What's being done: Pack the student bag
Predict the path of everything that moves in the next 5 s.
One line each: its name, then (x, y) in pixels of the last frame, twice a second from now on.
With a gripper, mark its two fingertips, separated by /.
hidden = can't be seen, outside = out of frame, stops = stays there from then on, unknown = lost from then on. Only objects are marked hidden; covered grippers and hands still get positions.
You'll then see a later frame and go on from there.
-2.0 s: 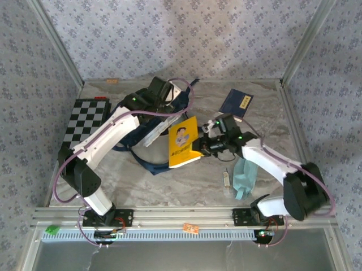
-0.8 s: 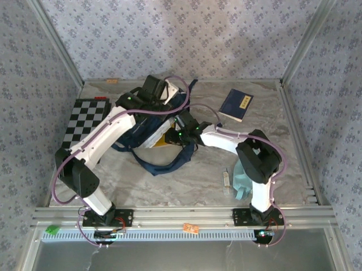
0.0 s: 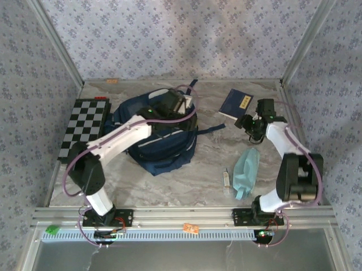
dark blue book with yellow label: (236, 105) (236, 105) (236, 105) (235, 111) (231, 132) (231, 132) (230, 130) (226, 125) (219, 119) (212, 113) (208, 112)
robot's left gripper: (185, 120)/(194, 122) (200, 125)/(209, 125) (199, 122)/(207, 122) (199, 124)/(207, 123) (211, 131)/(219, 130) (217, 137)/(221, 137) (215, 137)/(216, 136) (216, 136)/(216, 136) (204, 131)/(211, 130) (191, 124)/(199, 117) (197, 116)/(197, 116)
robot's right gripper: (237, 125)/(248, 133) (240, 113)/(249, 120) (239, 117)/(243, 120) (242, 123)/(242, 123) (241, 141)/(247, 144) (237, 140)/(244, 144) (233, 133)/(240, 138) (236, 130)/(237, 131) (238, 122)/(238, 123) (217, 121)/(217, 121) (213, 123)/(216, 127)

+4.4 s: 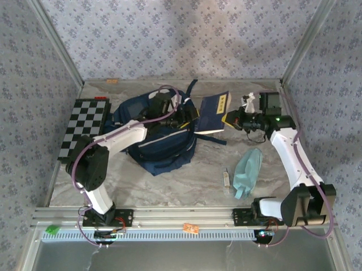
navy blue backpack: (156, 129) (156, 129) (156, 129) (156, 129) (156, 129) (156, 129) (161, 128) (164, 130) (164, 130) (165, 129) (169, 126)
dark blue book with yellow label: (213, 113) (209, 112) (204, 111) (203, 110) (228, 120) (228, 125) (204, 135) (176, 135) hidden hidden hidden
robot's left gripper: (190, 121)/(199, 115) (196, 118)/(197, 117) (198, 112)/(199, 111) (195, 112)/(195, 111) (180, 138)/(189, 141) (182, 148)/(182, 148) (178, 106)/(178, 106) (179, 104)/(179, 104) (171, 111)/(182, 114) (128, 147)/(136, 140) (139, 143)/(141, 141)
robot's right gripper: (223, 120)/(223, 120) (214, 124)/(215, 125) (205, 120)/(212, 130) (207, 120)/(207, 121) (231, 127)/(232, 128) (232, 133)/(233, 133) (211, 143)/(212, 144) (178, 133)/(182, 135) (199, 135)/(210, 139) (182, 159)/(195, 160) (180, 152)/(194, 154)

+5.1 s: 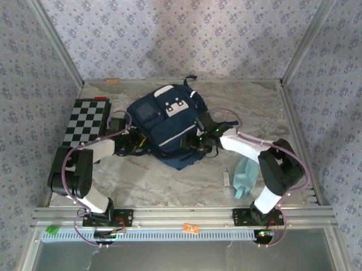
navy blue backpack: (169, 125) (175, 123) (180, 121) (184, 120) (183, 121) (183, 121) (183, 121) (182, 122) (180, 120) (177, 117) (179, 116)
robot's left gripper: (144, 141)/(144, 140) (161, 138)/(161, 138) (170, 139)/(170, 139) (170, 136)/(170, 136) (168, 138)/(168, 137) (168, 138)/(168, 138) (168, 138)/(168, 138) (168, 139)/(168, 138) (161, 137)/(161, 137) (153, 119)/(153, 119) (159, 141)/(164, 132)
robot's right gripper: (185, 145)/(198, 147) (196, 132)/(213, 132) (179, 150)/(195, 148) (180, 144)/(195, 143) (191, 149)/(198, 148) (182, 149)/(195, 147) (177, 141)/(186, 140) (185, 146)/(188, 145) (195, 148)/(197, 147) (197, 145)/(198, 145) (183, 147)/(184, 146)

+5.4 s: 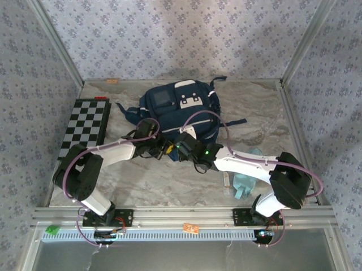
navy blue backpack: (179, 116) (177, 116) (182, 116) (186, 116) (183, 121) (182, 123) stops
robot's left gripper: (171, 147)/(171, 147) (148, 130)/(148, 130) (144, 137)/(150, 128) (167, 150)/(169, 146) (152, 144)/(152, 144) (145, 147)/(152, 141) (154, 150)/(163, 144) (150, 153)/(160, 147) (137, 140)/(153, 133) (157, 148)/(177, 145) (158, 140)/(176, 141)
robot's right gripper: (184, 147)/(185, 147) (202, 140)/(203, 140) (177, 145)/(178, 145) (178, 147)/(179, 147) (202, 147)/(202, 147) (198, 135)/(208, 135) (182, 132)/(190, 131) (183, 131)/(183, 131) (185, 125)/(185, 125) (184, 121)/(184, 121) (189, 116)/(189, 116)

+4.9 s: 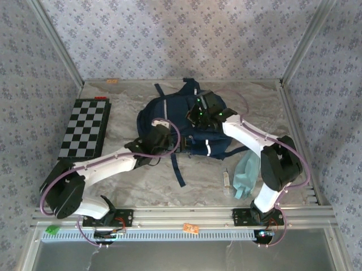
robot's left gripper: (162, 139)/(181, 140) (164, 139)/(184, 142) (169, 136)/(189, 137) (171, 135)/(186, 138) (180, 131)/(190, 134) (180, 133)/(190, 135) (183, 129)/(187, 130) (175, 132)/(176, 132) (168, 130)/(172, 131) (167, 130)/(167, 130) (156, 131)/(156, 131)
robot's right gripper: (189, 117)/(189, 117) (188, 114)/(188, 114) (187, 112)/(187, 112) (186, 110)/(186, 110) (184, 109)/(184, 109) (184, 108)/(184, 108) (183, 106)/(184, 106) (183, 109)/(183, 109) stops

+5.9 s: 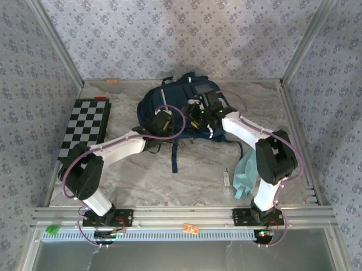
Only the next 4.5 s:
robot's left gripper: (169, 132)/(169, 132) (159, 126)/(160, 126) (165, 131)/(172, 131) (169, 128)/(176, 127) (170, 126)/(173, 125) (160, 127)/(160, 127) (159, 129)/(159, 129) (184, 133)/(184, 133) (183, 135)/(183, 135) (167, 136)/(167, 136)
robot's right gripper: (183, 114)/(192, 122) (180, 114)/(183, 118) (182, 113)/(182, 113) (182, 112)/(182, 112) (181, 112)/(181, 112) (183, 111)/(184, 111) (186, 109)/(186, 109) (195, 102)/(204, 110) (188, 116)/(192, 121) (193, 119)/(193, 119)

